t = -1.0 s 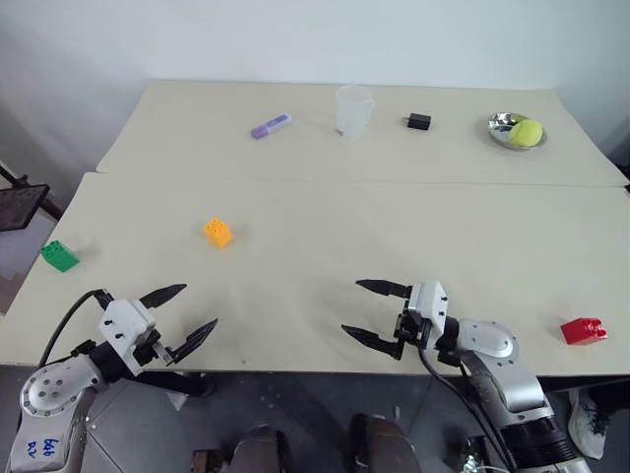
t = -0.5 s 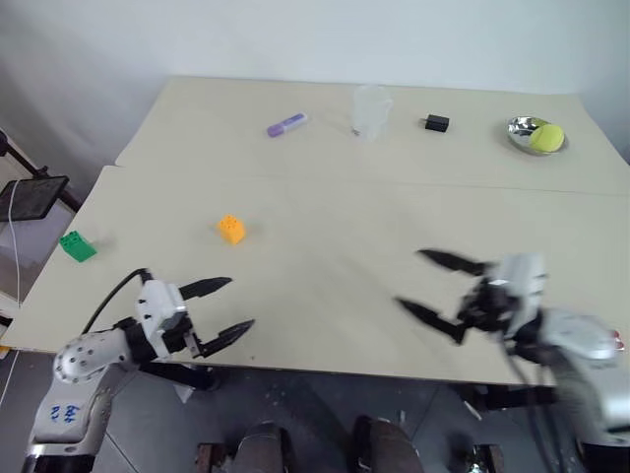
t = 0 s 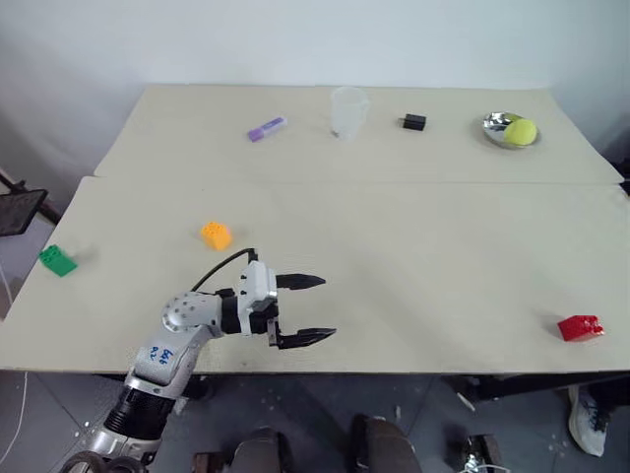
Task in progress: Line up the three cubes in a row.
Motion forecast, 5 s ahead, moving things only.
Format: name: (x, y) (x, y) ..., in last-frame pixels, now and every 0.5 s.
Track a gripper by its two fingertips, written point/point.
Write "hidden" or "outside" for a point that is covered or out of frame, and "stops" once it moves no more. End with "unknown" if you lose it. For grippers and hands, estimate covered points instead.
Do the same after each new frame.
red toy block: (581, 328) (585, 330) (577, 322) (513, 284) (361, 279) (353, 275) (356, 275) (355, 275) (352, 275) (352, 275) (359, 275)
green toy block: (58, 260) (64, 258) (66, 258) (55, 264) (50, 263) (43, 268) (47, 265) (46, 265) (41, 265) (41, 259) (153, 239)
left gripper: (327, 282)/(337, 330) (322, 284)/(334, 333) (311, 285)/(325, 332) (292, 289)/(308, 334) (262, 299)/(282, 340) (249, 292)/(273, 331) (91, 307)/(139, 305) (6, 317)/(54, 293) (18, 259)/(53, 245) (27, 257)/(51, 248) (141, 234)/(161, 244)
right gripper: outside outside (603, 317)/(563, 323) (514, 269)/(491, 290) (355, 265)/(352, 292) (338, 259)/(342, 288) (372, 226)/(365, 276) (373, 250)/(363, 303) (356, 258)/(352, 315) (354, 254)/(347, 309) (402, 238)/(390, 287)

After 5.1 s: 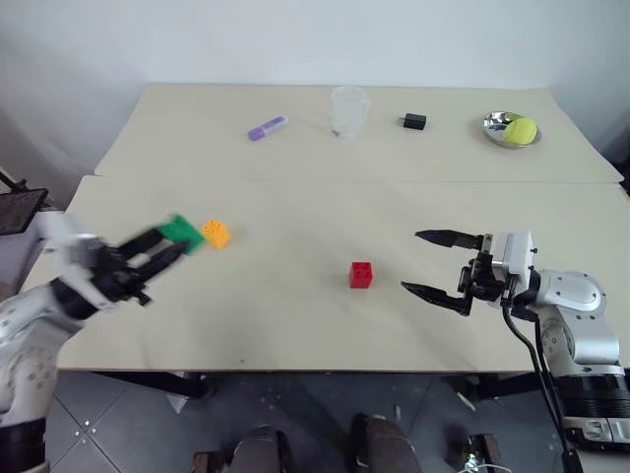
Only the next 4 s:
green toy block: (181, 235) (294, 265) (296, 271) (295, 274) (304, 273) (299, 274) stops
orange toy block: (216, 234) (209, 236) (206, 236) (201, 237) (212, 234) (205, 236) (214, 247) (229, 260) (240, 272)
left gripper: (169, 228)/(189, 242) (292, 253)/(298, 274) (272, 257)/(281, 288) (244, 258)/(255, 303) (123, 286)/(166, 295) (187, 226)/(218, 244) (211, 235)/(229, 256) (233, 246)/(241, 275) (237, 243)/(239, 280)
right gripper: (414, 234)/(401, 282) (411, 257)/(397, 305) (404, 260)/(391, 307) (395, 260)/(383, 307) (381, 240)/(368, 291) (381, 243)/(368, 293) (385, 251)/(371, 299) (389, 257)/(374, 306) (392, 256)/(377, 305)

